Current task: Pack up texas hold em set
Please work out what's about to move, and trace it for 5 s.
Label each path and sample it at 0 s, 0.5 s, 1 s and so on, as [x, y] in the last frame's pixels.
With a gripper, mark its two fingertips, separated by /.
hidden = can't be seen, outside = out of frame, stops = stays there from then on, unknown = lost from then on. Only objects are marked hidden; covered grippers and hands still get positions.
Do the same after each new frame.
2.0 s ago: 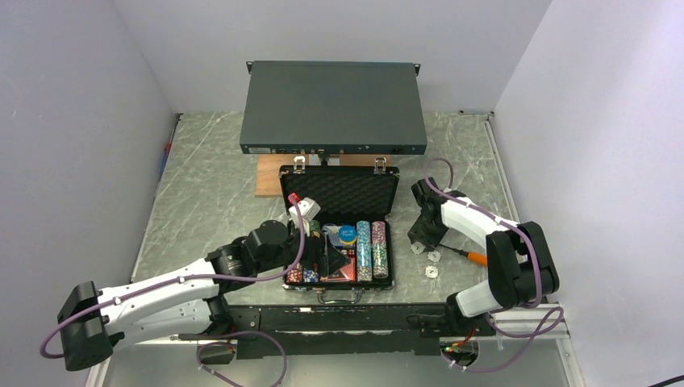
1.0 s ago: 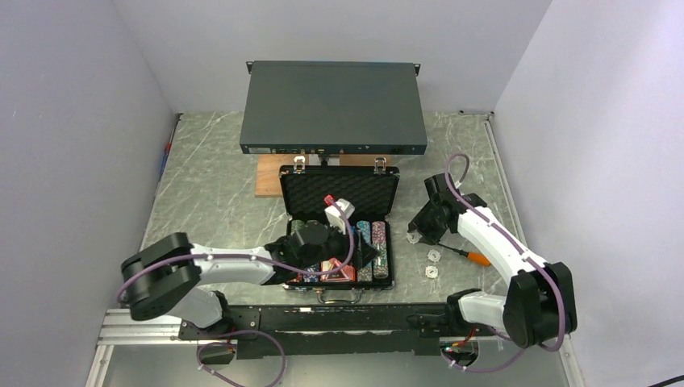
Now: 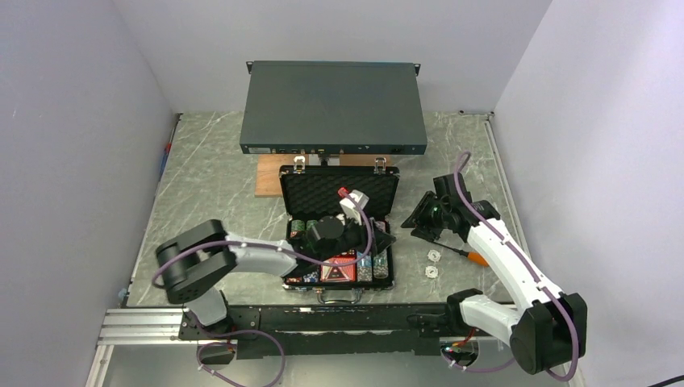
robot's left gripper: [384, 231]/[395, 238] [326, 230]/[343, 236] [298, 239]/[319, 243] [295, 243]/[316, 248] [311, 235]/[319, 238] [330, 221]/[332, 222] [336, 222]/[337, 222] [336, 223]/[338, 224] [337, 222]/[340, 224] [334, 220]/[341, 223] [322, 220]/[337, 225]
robot's right gripper: [403, 225]/[411, 232] [349, 230]/[366, 229] [343, 225]/[352, 227] [341, 222]/[350, 224] [341, 220]/[348, 222] [342, 220]/[349, 221] [343, 220]/[349, 221] [346, 222]/[353, 224] [340, 216]/[345, 218] [340, 216]/[347, 219] [342, 220]/[363, 217]

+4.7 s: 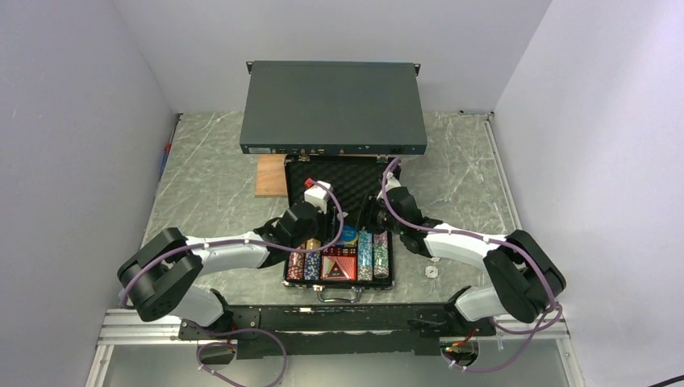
white poker chip: [342, 216] hidden hidden hidden hidden hidden hidden hidden [350, 231] [357, 228] [364, 226]
robot's left gripper: [327, 218]/[340, 223] [310, 215]/[329, 221] [276, 226]/[297, 232] [273, 234]/[295, 238] [273, 234]/[296, 238] [274, 234]/[296, 238] [278, 240]/[301, 241] [302, 222]/[317, 220] [338, 222]/[346, 222] [350, 229]/[355, 229] [358, 231]/[358, 231]
robot's right gripper: [344, 219]/[357, 221] [338, 218]/[362, 210] [333, 222]/[350, 215] [335, 222]/[352, 215] [337, 220]/[352, 215] [337, 220]/[349, 215] [339, 219]/[351, 214] [346, 224]/[357, 218] [346, 240]/[355, 232] [349, 239]/[357, 231] [355, 246]/[375, 232]

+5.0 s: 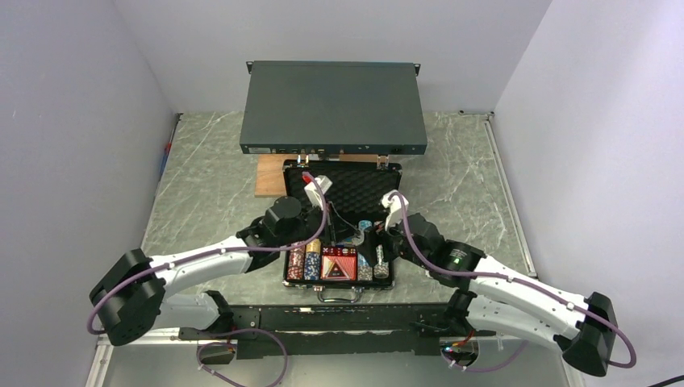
white poker chip: [432, 272] [432, 272] [432, 272] [432, 272] [432, 272] [432, 272] [431, 271] [431, 270] [430, 269] [420, 249] [412, 233]
robot's left gripper: [359, 231]/[359, 231] [382, 258]/[382, 258] [396, 279]/[396, 279] [390, 278]/[390, 278] [389, 268]/[390, 280] [387, 253]/[391, 271] [376, 254]/[381, 272] [372, 254]/[378, 272] [368, 248]/[376, 268] [367, 233]/[381, 246] [397, 226]/[407, 236]
robot's right gripper: [358, 246]/[380, 234] [421, 224]/[445, 234] [434, 228]/[459, 238] [423, 231]/[448, 240] [428, 237]/[453, 255] [419, 267]/[440, 283] [425, 267]/[440, 278] [426, 268]/[438, 277] [426, 267]/[436, 275] [418, 243]/[428, 251] [408, 228]/[416, 237]

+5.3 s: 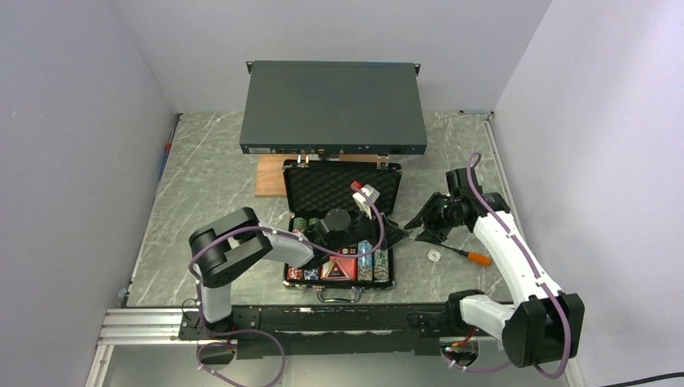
robot's left gripper: [399, 226]/[408, 234] [409, 232]/[412, 234] [392, 242]/[392, 242] [382, 271]/[382, 271] [382, 276]/[382, 277] [373, 258]/[379, 277] [361, 253]/[371, 271] [358, 250]/[371, 275] stops
robot's right gripper: [407, 228]/[415, 237] [407, 229]/[415, 238] [404, 229]/[425, 246] [406, 230]/[429, 246] [409, 231]/[431, 248] [413, 240]/[436, 257] [422, 246]/[441, 257] [426, 251]/[440, 261] stops

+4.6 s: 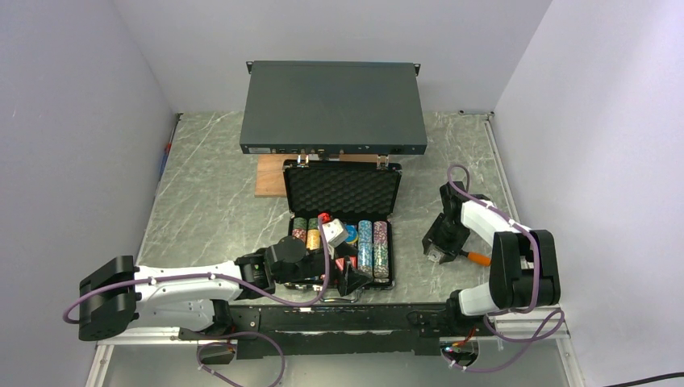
white poker chip: [434, 255] [434, 255] [433, 255] [423, 243] [404, 233] [408, 276] [408, 277] [408, 277] [408, 277] [409, 271] [408, 257]
robot's left gripper: [359, 252]/[372, 277] [359, 252]/[372, 277] [358, 251]/[372, 274] [355, 238]/[372, 255] [382, 227]/[398, 239] [379, 226]/[396, 237] [357, 224]/[376, 235] [350, 229]/[368, 240] stops
robot's right gripper: [427, 252]/[441, 261] [429, 254]/[440, 261] [429, 253]/[439, 260] [417, 241]/[426, 248] [400, 225]/[406, 230] [405, 227]/[420, 240] [398, 267]/[419, 277] [400, 275]/[416, 283] [402, 276]/[416, 283] [403, 277]/[415, 282] [402, 256]/[412, 262]

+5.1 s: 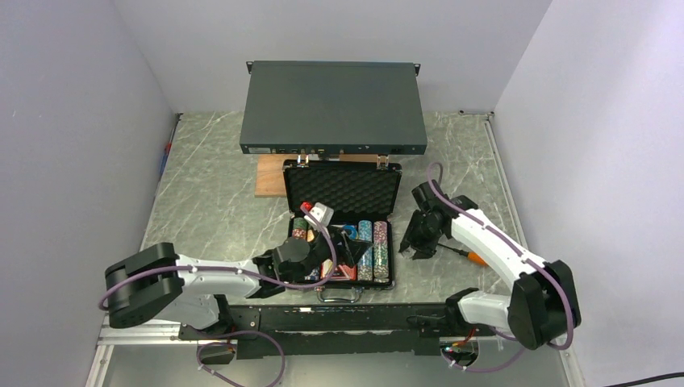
robot's left gripper: [352, 231]/[371, 241] [368, 226]/[385, 235] [363, 226]/[378, 235] [354, 227]/[369, 237] [346, 226]/[362, 237] [344, 225]/[360, 236] [345, 227]/[361, 238] [345, 227]/[361, 238] [346, 228]/[361, 239] [352, 230]/[368, 241] [354, 231]/[370, 241]
robot's right gripper: [402, 251]/[412, 257] [405, 232]/[412, 237] [396, 248]/[416, 259] [395, 249]/[413, 260] [395, 256]/[409, 265] [396, 259]/[408, 269] [396, 260]/[408, 268] [397, 260]/[410, 268] [401, 261]/[411, 267] [407, 255]/[416, 260] [403, 247]/[421, 256]

